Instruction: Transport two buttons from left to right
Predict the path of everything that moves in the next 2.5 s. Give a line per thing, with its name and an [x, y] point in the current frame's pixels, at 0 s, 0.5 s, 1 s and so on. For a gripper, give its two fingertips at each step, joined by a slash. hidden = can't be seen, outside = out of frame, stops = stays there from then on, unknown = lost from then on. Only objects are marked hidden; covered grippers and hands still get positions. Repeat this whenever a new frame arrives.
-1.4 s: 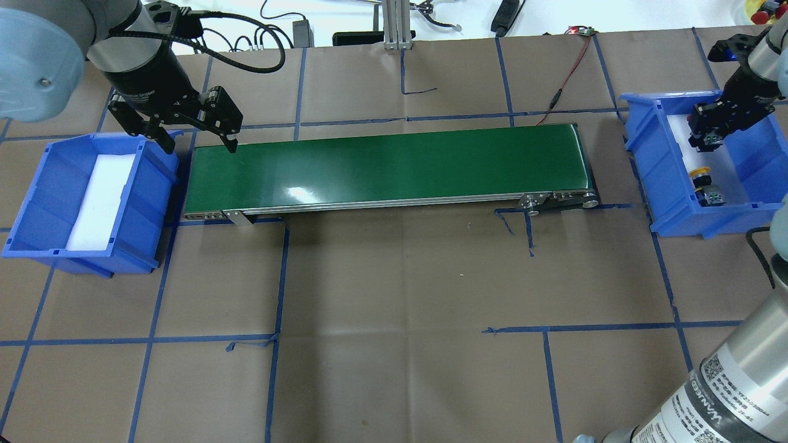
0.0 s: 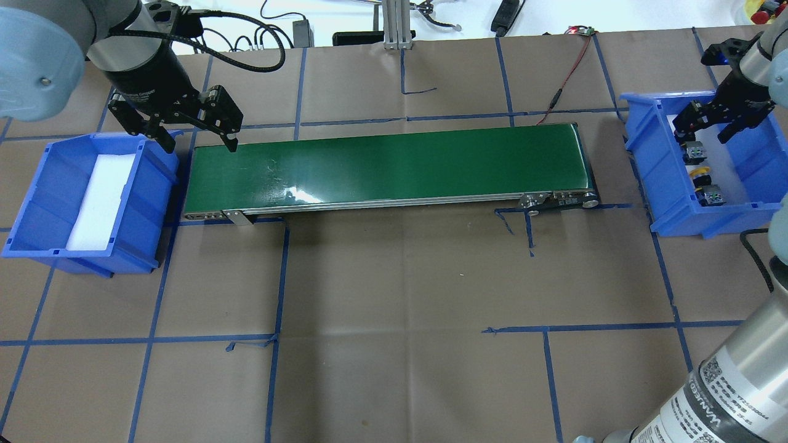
robot's right gripper: [680, 140]/[723, 138] [717, 94]/[769, 89] [692, 78]/[750, 72] [589, 121]/[654, 124] [548, 147]/[614, 150] [537, 152]/[603, 153]

